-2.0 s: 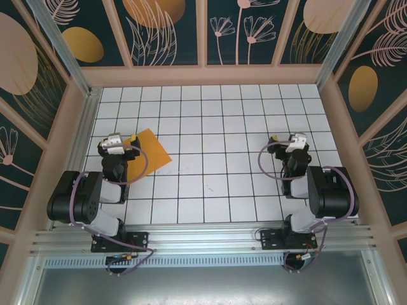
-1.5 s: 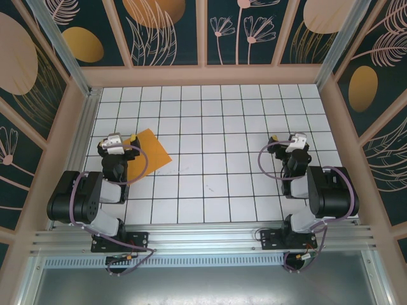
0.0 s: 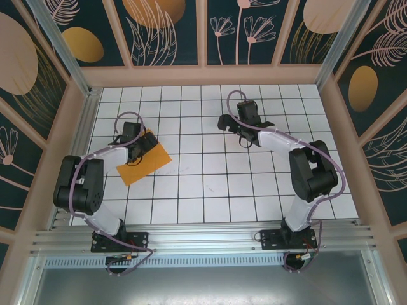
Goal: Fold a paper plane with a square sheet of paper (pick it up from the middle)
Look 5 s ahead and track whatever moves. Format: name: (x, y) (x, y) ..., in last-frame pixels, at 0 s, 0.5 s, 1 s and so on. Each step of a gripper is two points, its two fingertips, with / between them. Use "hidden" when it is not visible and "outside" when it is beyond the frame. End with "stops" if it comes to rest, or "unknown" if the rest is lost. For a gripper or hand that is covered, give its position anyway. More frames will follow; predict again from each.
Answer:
orange square paper sheet: (139, 156) (163, 157) (187, 157) (191, 158) (201, 158) (204, 159) (205, 158) (204, 157) (201, 155) stops
robot's left gripper: (138, 152)/(152, 141) (159, 151)/(174, 144) (194, 153)/(209, 146) (156, 148)/(171, 137) (152, 151)/(167, 140) (170, 152)/(178, 146) (183, 160)/(185, 159) (185, 160)/(186, 159) (186, 159)/(187, 159) (189, 158)/(190, 157) (188, 156)/(190, 155)
robot's right gripper: (223, 122)/(242, 127) (230, 121)/(249, 128) (247, 123)/(265, 132) (195, 156)/(209, 158) (198, 168)/(213, 168) (207, 152)/(224, 153) (206, 151)/(223, 154) (200, 151)/(219, 154) (196, 151)/(214, 155) (196, 155)/(209, 156) (201, 153)/(206, 154)

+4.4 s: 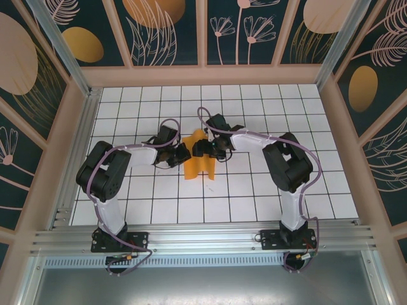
orange square paper sheet: (199, 154) (201, 152) (201, 148) (200, 144) (200, 141) (204, 144) (209, 148) (213, 152) (217, 157) (217, 160) (216, 161)
robot's left gripper: (189, 158)/(190, 158) (189, 157)/(191, 156) (179, 155)/(185, 148) (184, 143)/(188, 137) (186, 142)/(187, 140) (192, 146)/(192, 146) (196, 148)/(196, 148) (200, 149)/(201, 149) (213, 153)/(213, 152) (209, 158)/(210, 158) (207, 162)/(207, 162)
robot's right gripper: (195, 155)/(209, 156) (200, 154)/(206, 156) (202, 152)/(205, 153) (203, 140)/(205, 142) (202, 140)/(204, 142) (205, 147)/(210, 152) (211, 151)/(221, 158) (219, 152)/(233, 159) (221, 159)/(231, 163) (221, 159)/(232, 163) (219, 156)/(229, 158)

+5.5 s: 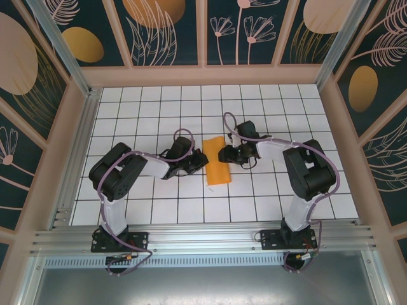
robot's left gripper: (208, 162)/(208, 161) (200, 155)/(204, 152) (195, 155)/(199, 152) (196, 155)/(200, 152) (198, 156)/(202, 153) (207, 157)/(209, 156) stops
robot's right gripper: (220, 159)/(227, 160) (220, 160)/(227, 160) (220, 161)/(227, 161) (220, 161)/(227, 161) (220, 161)/(227, 161) (220, 161)/(227, 161) (219, 161)/(227, 161) (224, 148)/(233, 149) (216, 155)/(220, 155) (219, 161)/(222, 162) (220, 162)/(223, 163)

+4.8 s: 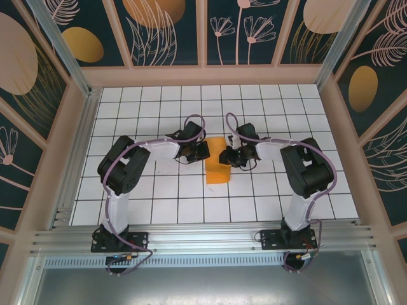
robot's left gripper: (206, 156)/(207, 156) (206, 156)/(207, 156) (206, 156)/(207, 156) (206, 155)/(207, 155) (206, 155)/(207, 155) (206, 155)/(207, 155) (206, 155)/(207, 155) (206, 155)/(207, 155) (206, 155)/(207, 155) (208, 154)/(210, 153) (227, 138)/(228, 137)
robot's right gripper: (220, 162)/(223, 163) (220, 169)/(223, 170) (223, 175)/(226, 176) (226, 177)/(229, 179) (219, 148)/(222, 149) (222, 148)/(224, 149) (221, 140)/(224, 141) (223, 136)/(226, 137) (225, 162)/(227, 163) stops

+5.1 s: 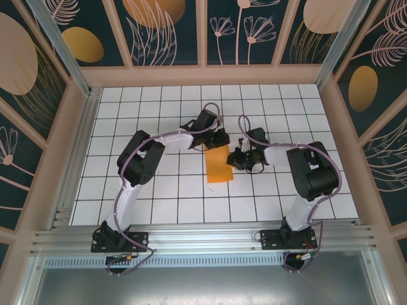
robot's left gripper: (228, 141)/(228, 141) (227, 144)/(228, 144) (227, 145)/(227, 145) (227, 144)/(227, 144) (227, 144)/(228, 144) (227, 144)/(227, 144) (225, 144)/(229, 142) (209, 142)/(215, 140) (205, 151)/(209, 149) (223, 167)/(223, 167) (224, 175)/(225, 175)
robot's right gripper: (227, 163)/(228, 164) (227, 163)/(228, 164) (230, 176)/(231, 177) (230, 161)/(231, 161) (228, 153)/(228, 153) (230, 167)/(231, 167) (235, 164)/(237, 165) (228, 172)/(232, 173) (230, 161)/(234, 163) (226, 151)/(227, 151) (222, 156)/(222, 156)

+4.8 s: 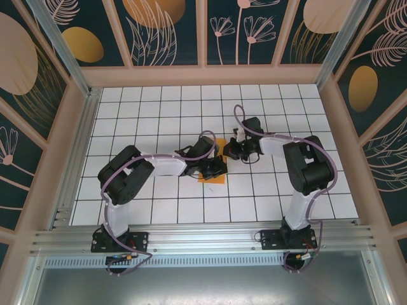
robot's left gripper: (226, 172)/(227, 172) (223, 176)/(224, 176) (223, 174)/(223, 174) (223, 175)/(223, 175) (210, 154)/(216, 151) (191, 159)/(200, 154) (191, 160)/(200, 155) (193, 164)/(203, 158) (195, 170)/(205, 164) (199, 172)/(205, 169) (196, 171)/(196, 170)
robot's right gripper: (223, 154)/(223, 154) (222, 155)/(222, 155) (222, 143)/(222, 143) (230, 126)/(230, 126) (228, 136)/(233, 138) (220, 158)/(223, 158) (221, 147)/(225, 147) (221, 148)/(224, 149) stops

